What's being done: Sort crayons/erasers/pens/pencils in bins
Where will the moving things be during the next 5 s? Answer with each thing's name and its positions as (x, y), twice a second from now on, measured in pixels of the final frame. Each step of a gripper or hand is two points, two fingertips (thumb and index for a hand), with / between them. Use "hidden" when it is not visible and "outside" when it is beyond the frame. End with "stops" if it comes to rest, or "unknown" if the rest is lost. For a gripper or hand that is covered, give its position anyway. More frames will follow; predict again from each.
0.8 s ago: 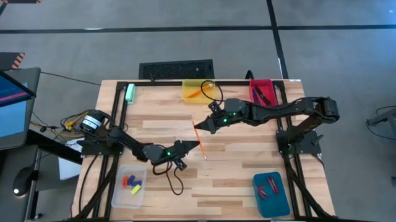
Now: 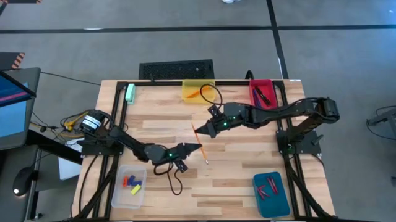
orange pencil: (199, 143) (199, 143) (199, 143) (195, 128) (194, 106) (195, 90) (196, 88) (196, 89) stops
robot's left gripper: (202, 145)/(202, 145) (205, 144)/(204, 144) (203, 141)/(203, 141) (201, 134)/(201, 135) (196, 105)/(196, 106) (202, 88)/(202, 88) (200, 87)/(200, 87) (199, 89)/(199, 91) (197, 87)/(198, 88) (203, 94)/(203, 94) (192, 113)/(192, 113)
robot's right gripper: (194, 132)/(195, 132) (194, 132)/(194, 132) (195, 134)/(197, 131) (207, 125)/(208, 118) (220, 133)/(220, 132) (213, 145)/(213, 145) (211, 150)/(211, 150) (211, 150)/(211, 150) (212, 150)/(212, 150) (217, 149)/(217, 149) (229, 137)/(229, 137)

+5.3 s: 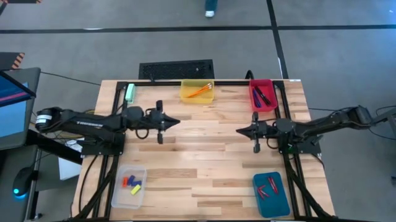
black cordless drill: hidden hidden hidden (154, 28) (154, 36) (154, 49) (155, 62) (164, 58) (180, 57) (194, 62) (171, 53)
standing person's left hand (image side): outside outside outside (157, 23)/(150, 22) (157, 31)/(150, 31) (157, 45)/(150, 46) (157, 59)/(150, 62) (166, 53)/(158, 57) (176, 51)/(172, 59) (190, 55)/(189, 64) (166, 48)/(163, 57)
standing person's right hand (image side): outside outside outside (226, 21)/(228, 23) (220, 22)/(222, 25) (210, 24)/(213, 26) (200, 25)/(203, 28) (205, 26)/(207, 28) (214, 27)/(217, 29) (226, 22)/(228, 25) (225, 25)/(226, 28)
robot's left gripper: (182, 120)/(182, 120) (168, 123)/(168, 123) (158, 121)/(158, 121) (154, 117)/(154, 117) (154, 120)/(154, 121) (154, 117)/(154, 118) stops
robot's right gripper: (236, 131)/(236, 131) (240, 128)/(240, 128) (242, 126)/(242, 126) (248, 120)/(248, 120) (249, 115)/(249, 115) stops

